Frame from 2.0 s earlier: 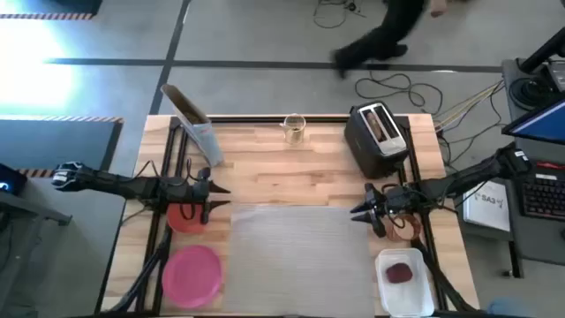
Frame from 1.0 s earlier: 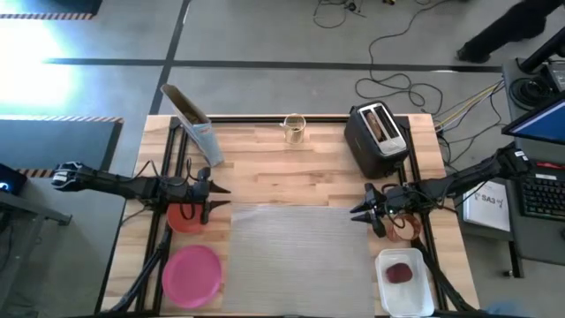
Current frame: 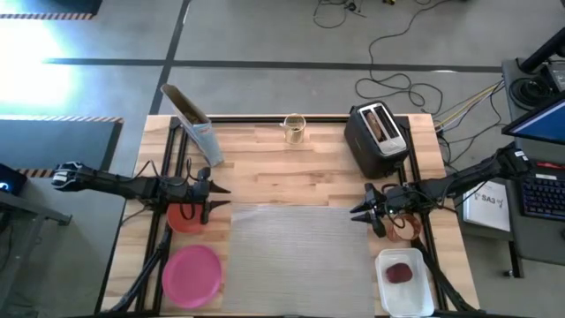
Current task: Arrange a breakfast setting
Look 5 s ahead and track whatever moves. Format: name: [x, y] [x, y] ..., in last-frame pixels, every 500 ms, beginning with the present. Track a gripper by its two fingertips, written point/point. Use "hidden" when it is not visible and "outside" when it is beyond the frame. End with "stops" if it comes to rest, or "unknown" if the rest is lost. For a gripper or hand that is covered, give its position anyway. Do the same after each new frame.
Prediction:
robot's left gripper: [231, 193]/[231, 201] [231, 193]/[231, 201] [231, 193]/[231, 201] [231, 193]/[231, 201] [231, 193]/[231, 201] [231, 193]/[231, 201] [232, 191]/[232, 199] [232, 183]/[232, 191] [232, 177]/[231, 184] [256, 182]/[257, 189] [272, 190]/[274, 197]

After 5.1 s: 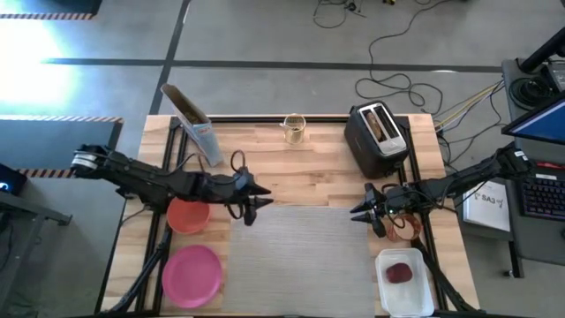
grey placemat: [298, 260] [298, 260] [298, 260] [298, 260] [298, 260] [300, 260] [302, 248] [301, 230] [299, 221] [295, 218] [291, 215]
robot's left gripper: [271, 194]/[273, 201] [245, 210]/[249, 217] [251, 220]/[254, 227] [267, 229]/[268, 237] [274, 223]/[274, 231] [276, 223]/[275, 230] [274, 213]/[274, 220] [269, 195]/[269, 202] [267, 189]/[267, 196] [261, 187]/[261, 194] [263, 185]/[262, 192]

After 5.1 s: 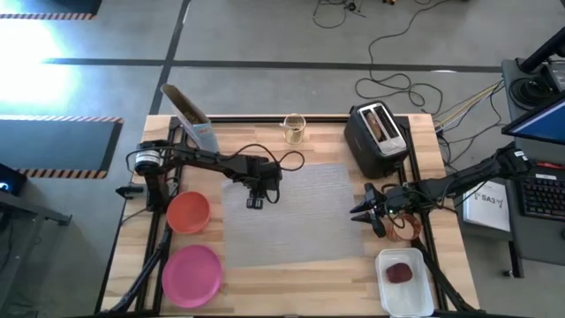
red bowl: [188, 213] [188, 213] [188, 213] [188, 213] [188, 213] [188, 213] [190, 213] [204, 210] [244, 199] [260, 203] [265, 209]
robot's left gripper: [263, 184]/[262, 191] [268, 182]/[267, 189] [258, 201]/[259, 208] [230, 222]/[236, 232] [199, 214]/[207, 228] [198, 215]/[207, 227] [204, 221]/[209, 228] [216, 226]/[216, 226] [256, 215]/[256, 215] [265, 221]/[265, 221] [268, 231]/[268, 231]

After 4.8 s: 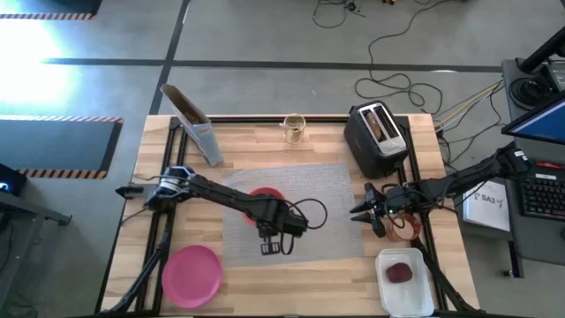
pink plate: [192, 276] [192, 276] [192, 276] [192, 276] [192, 276] [192, 275] [194, 273] [199, 270] [211, 264] [231, 249] [263, 217]
robot's left gripper: [268, 227]/[268, 227] [267, 231]/[267, 232] [272, 221]/[273, 230] [244, 253]/[250, 261] [222, 274]/[228, 281] [219, 277]/[225, 283] [217, 276]/[222, 281] [221, 284]/[222, 284] [228, 282]/[228, 282] [248, 268]/[248, 268] [267, 241]/[267, 241]

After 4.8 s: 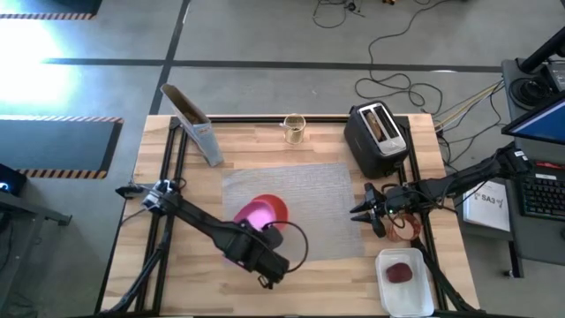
pink plate: [249, 232] [285, 194] [302, 195] [319, 196] [325, 196] [323, 196] [320, 195] stops
robot's left gripper: [261, 252]/[261, 252] [278, 220]/[278, 220] [298, 214]/[298, 214] [300, 212]/[299, 212] [306, 210]/[306, 211] [306, 211]/[306, 212] [305, 212]/[305, 212] [305, 210]/[304, 215] [323, 208]/[324, 216] [306, 221]/[305, 229] [279, 201]/[279, 210]

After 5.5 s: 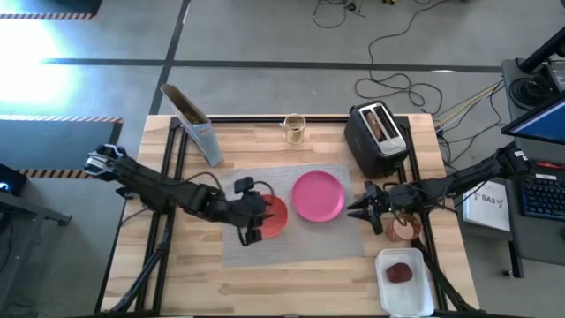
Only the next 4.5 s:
robot's left gripper: [272, 205]/[273, 213] [275, 196]/[276, 205] [274, 196]/[276, 205] [274, 198]/[276, 207] [272, 194]/[273, 203] [267, 188]/[268, 197] stops
robot's right gripper: [347, 214]/[347, 209] [345, 209]/[345, 205] [344, 203]/[345, 199] [343, 199]/[343, 195] [349, 195]/[350, 192] [368, 211]/[373, 209] [379, 218]/[387, 217] [393, 224]/[401, 222] [391, 228]/[398, 226] [390, 229]/[393, 228]

